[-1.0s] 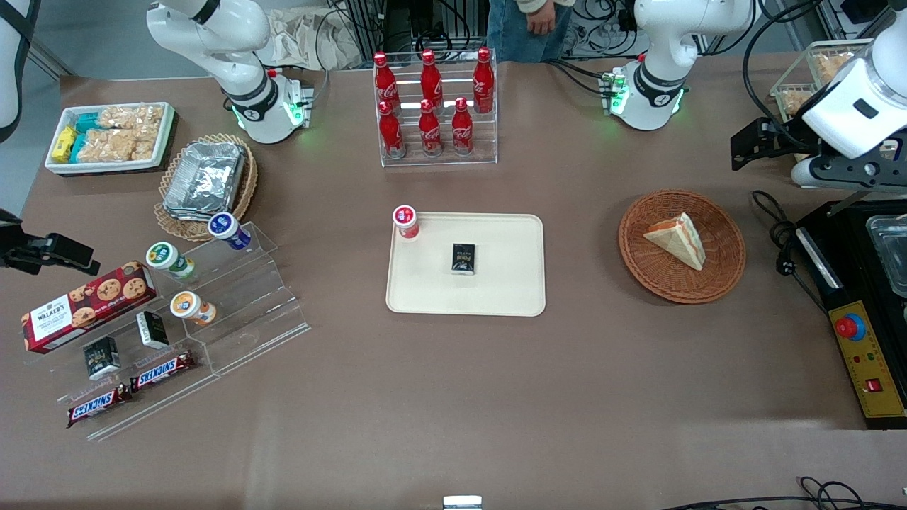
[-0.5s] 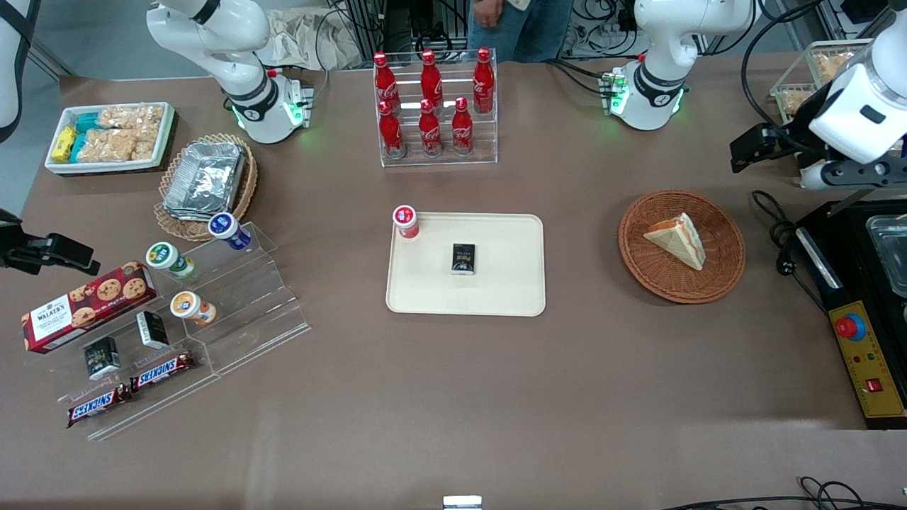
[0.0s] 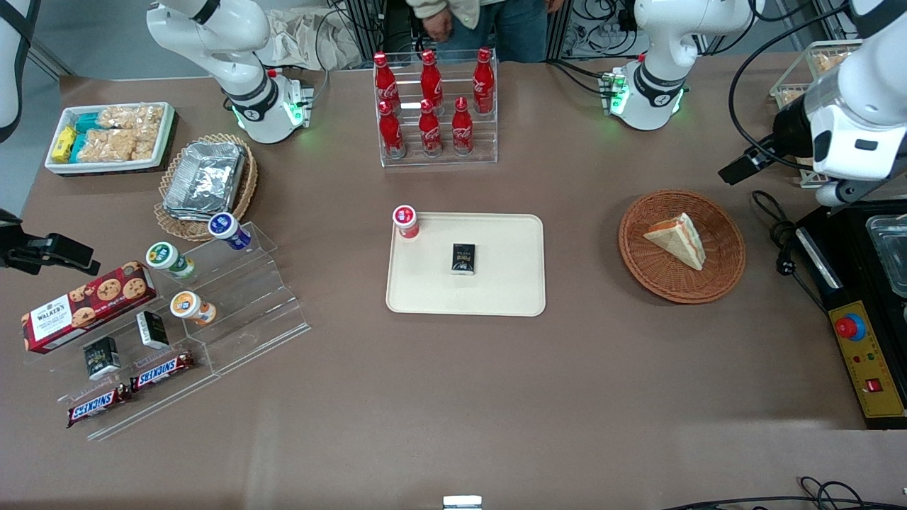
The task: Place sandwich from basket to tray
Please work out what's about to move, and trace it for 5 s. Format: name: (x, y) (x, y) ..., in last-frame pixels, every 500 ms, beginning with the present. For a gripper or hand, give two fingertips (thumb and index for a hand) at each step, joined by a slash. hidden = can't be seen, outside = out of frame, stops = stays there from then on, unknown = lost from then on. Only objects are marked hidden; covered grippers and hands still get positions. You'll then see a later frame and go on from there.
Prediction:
triangular sandwich: (677, 239) (677, 239) (677, 239) (677, 239) (677, 239) (677, 239) (677, 239) (657, 239) (604, 237) (556, 251) (520, 260)
human hand on the left: (449, 30)/(444, 40) (444, 39)/(438, 48) (456, 41)/(449, 50) (470, 41)/(462, 49) (454, 34)/(447, 44) (428, 41)/(421, 51) (453, 45)/(446, 53) (462, 40)/(456, 49) (448, 36)/(442, 46) (435, 42)/(430, 51) (450, 32)/(445, 42)
human hand on the right: (548, 6)/(553, 11) (548, 21)/(554, 29) (561, 23)/(566, 31) (574, 21)/(578, 30) (555, 24)/(559, 31) (533, 27)/(539, 35) (569, 18)/(574, 26) (582, 25)/(586, 33) (561, 27)/(566, 34) (552, 33)/(556, 42) (558, 39)/(563, 46)
gripper: (725, 179)/(768, 147) (703, 174)/(731, 140) (694, 205)/(715, 173) (675, 235)/(693, 204) (669, 244)/(687, 213) (681, 247)/(697, 216) (674, 247)/(688, 222) (667, 238)/(676, 227) (599, 220)/(608, 218) (555, 236)/(563, 236) (515, 248)/(523, 249)

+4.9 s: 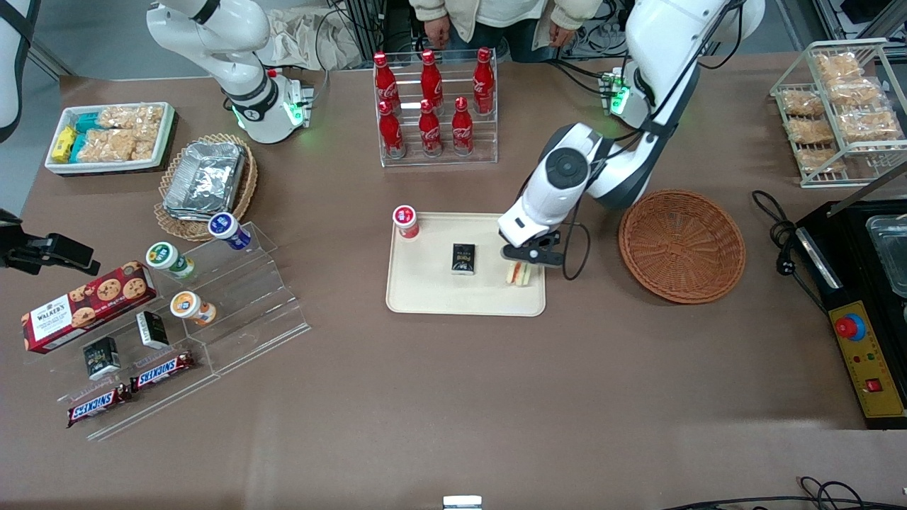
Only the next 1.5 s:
human hand on the left: (448, 34)/(442, 44) (464, 21)/(458, 31) (450, 40)/(445, 50) (428, 41)/(422, 51)
human hand on the right: (553, 38)/(558, 45) (582, 42)/(587, 49) (559, 33)/(563, 40) (540, 23)/(544, 32)
gripper: (517, 247)/(525, 248) (518, 253)/(526, 255) (514, 254)/(546, 261) (560, 253)/(609, 254)

